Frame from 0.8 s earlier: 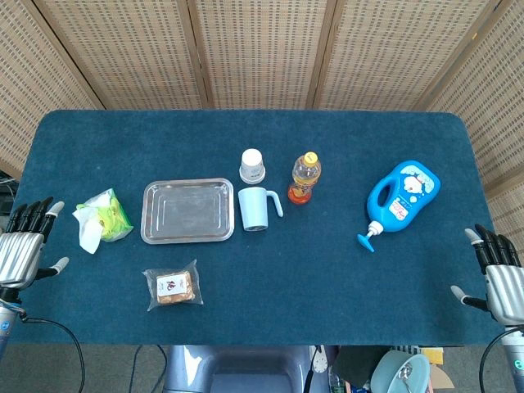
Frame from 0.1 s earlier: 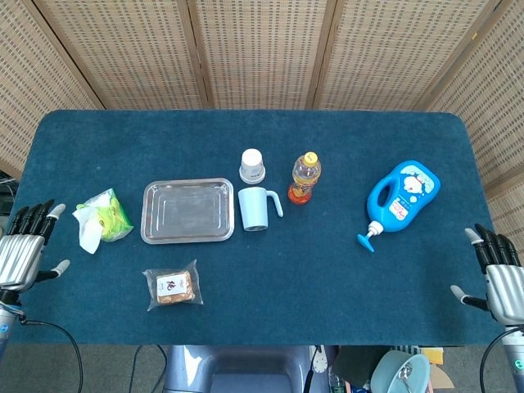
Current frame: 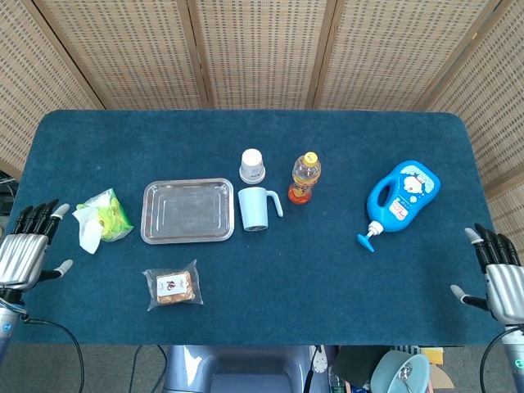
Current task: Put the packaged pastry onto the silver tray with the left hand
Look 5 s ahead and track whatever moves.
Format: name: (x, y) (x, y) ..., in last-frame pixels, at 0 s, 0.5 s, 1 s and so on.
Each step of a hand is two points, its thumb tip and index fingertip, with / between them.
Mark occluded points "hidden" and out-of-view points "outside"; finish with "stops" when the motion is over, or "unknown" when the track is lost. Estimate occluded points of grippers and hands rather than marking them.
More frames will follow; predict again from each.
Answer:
packaged pastry: (174, 286) (174, 286) (174, 286) (174, 286) (174, 286) (173, 287) (169, 291) (147, 276) (142, 236) (151, 215) (183, 218)
left robot hand: (71, 261)/(68, 205) (101, 268)/(102, 213) (131, 282)/(138, 228) (159, 299)/(170, 246) (173, 303)/(186, 259) (175, 301)/(188, 267) (169, 297)/(179, 275) (147, 281)/(156, 260) (142, 241)/(151, 219) (151, 220)/(160, 198) (158, 224)/(167, 173)
right robot hand: (452, 286)/(466, 228) (453, 285)/(468, 227) (451, 283)/(467, 226) (451, 282)/(468, 225) (452, 281)/(470, 224) (452, 281)/(471, 223) (451, 280)/(469, 223) (454, 282)/(474, 225) (457, 291)/(475, 235) (451, 300)/(465, 244) (455, 302)/(471, 247)

